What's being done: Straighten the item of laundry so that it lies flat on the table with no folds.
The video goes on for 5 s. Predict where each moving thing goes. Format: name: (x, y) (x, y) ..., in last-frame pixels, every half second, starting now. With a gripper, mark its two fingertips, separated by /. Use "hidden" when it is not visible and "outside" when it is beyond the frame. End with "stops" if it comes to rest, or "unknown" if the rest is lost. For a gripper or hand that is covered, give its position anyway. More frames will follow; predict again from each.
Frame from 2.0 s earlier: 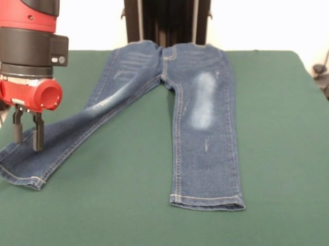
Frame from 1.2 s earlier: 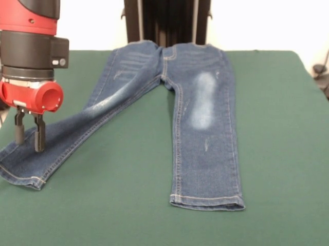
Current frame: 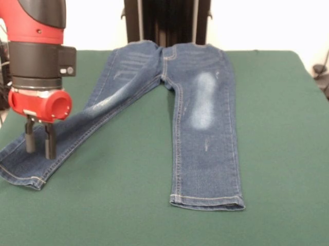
gripper: (52, 156)/(37, 151) (76, 168)/(62, 163) (82, 182)/(68, 177) (75, 185)/(61, 181) (46, 168)/(31, 165) (38, 162)/(23, 159) (51, 167)/(36, 163) (63, 171)/(49, 167) (64, 170)/(49, 166) (65, 172)/(51, 168) (63, 178)/(50, 174)

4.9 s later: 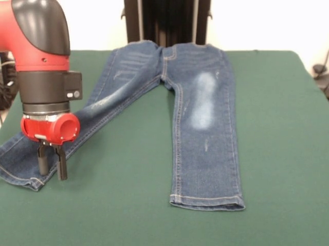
blue jeans: (156, 120) (154, 120) (153, 121) (153, 121) (152, 121) (149, 122) (144, 126) (139, 130) (138, 132) stops
gripper: (63, 177)/(50, 174) (61, 179)/(48, 175) (47, 179)/(47, 179) (47, 179)/(47, 179) (57, 186)/(46, 182) (53, 189)/(43, 186) (44, 206)/(38, 204) (42, 222)/(36, 219) (46, 231)/(39, 228) stops

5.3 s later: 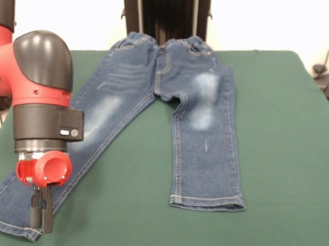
gripper: (48, 231)/(40, 227) (69, 220)/(57, 216) (90, 188)/(73, 184) (56, 152)/(39, 148) (80, 117)/(62, 114) (146, 107)/(124, 104) (202, 117)/(178, 114) (214, 152)/(192, 147) (210, 188)/(191, 180) (207, 203)/(190, 195) (208, 217)/(190, 208)

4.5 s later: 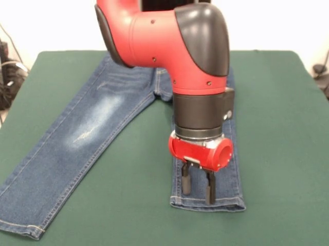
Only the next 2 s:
blue jeans: (137, 133) (140, 137) (144, 143) stops
gripper: (207, 203)/(190, 194) (208, 216)/(189, 207) outside outside (223, 232)/(200, 221)

